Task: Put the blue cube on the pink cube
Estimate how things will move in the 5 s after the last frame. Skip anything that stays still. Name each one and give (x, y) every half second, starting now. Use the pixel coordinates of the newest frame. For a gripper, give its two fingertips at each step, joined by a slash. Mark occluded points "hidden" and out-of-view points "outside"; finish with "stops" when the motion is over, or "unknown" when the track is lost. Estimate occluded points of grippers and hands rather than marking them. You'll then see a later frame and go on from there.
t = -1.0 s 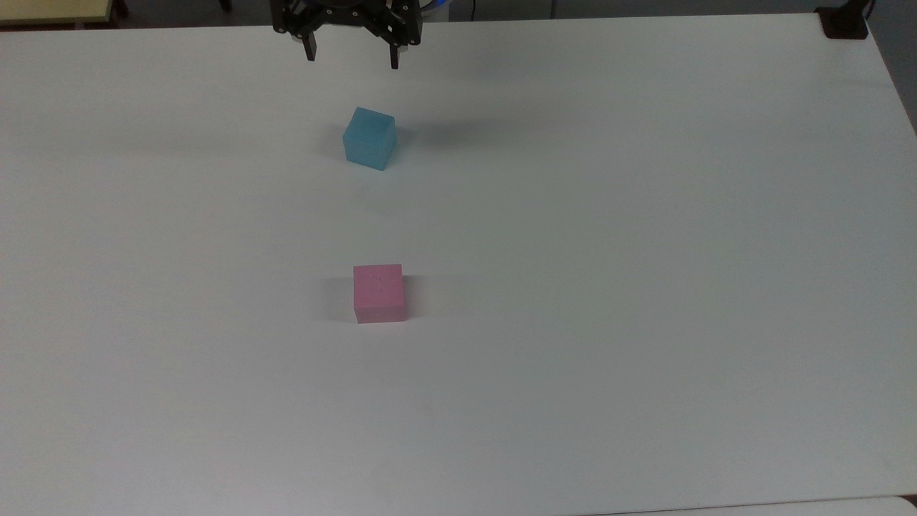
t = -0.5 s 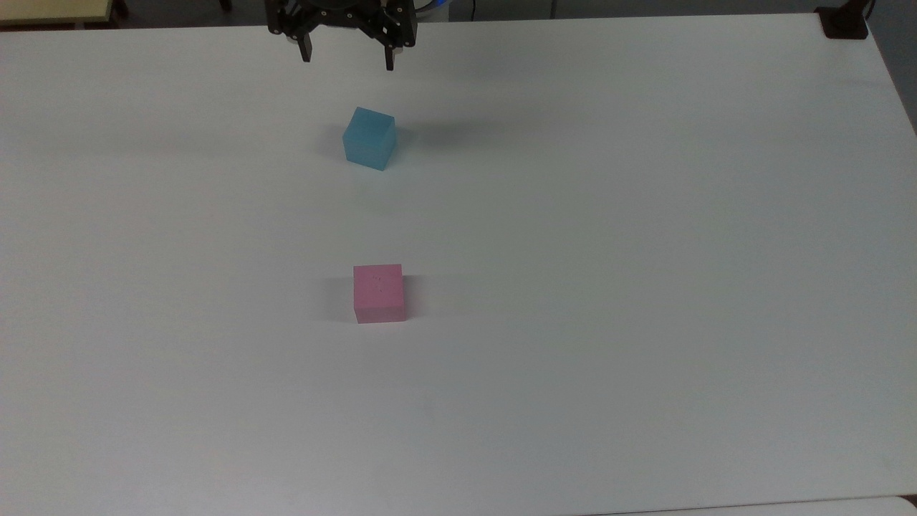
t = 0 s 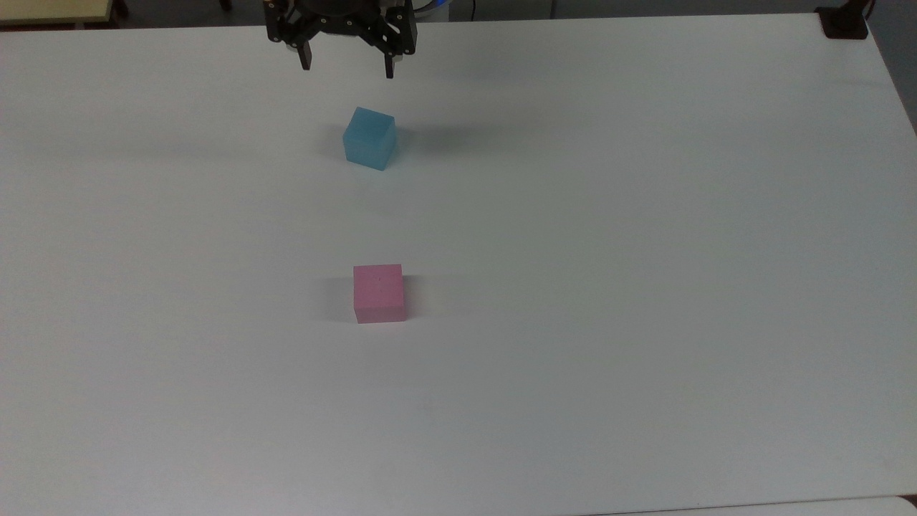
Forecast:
blue cube: (370, 139) (370, 139) (370, 139) (369, 138) (362, 132) (335, 140) (345, 247) (371, 264) stops
black robot gripper: (307, 69)/(390, 77) (322, 77)/(397, 84) (333, 121)/(399, 128) (336, 142)/(395, 150) (340, 143)/(384, 144) (308, 151)/(362, 149) (320, 259)/(370, 254) (348, 277)/(395, 270) (344, 282)/(396, 277) (329, 284)/(407, 282) (314, 190)/(397, 196)

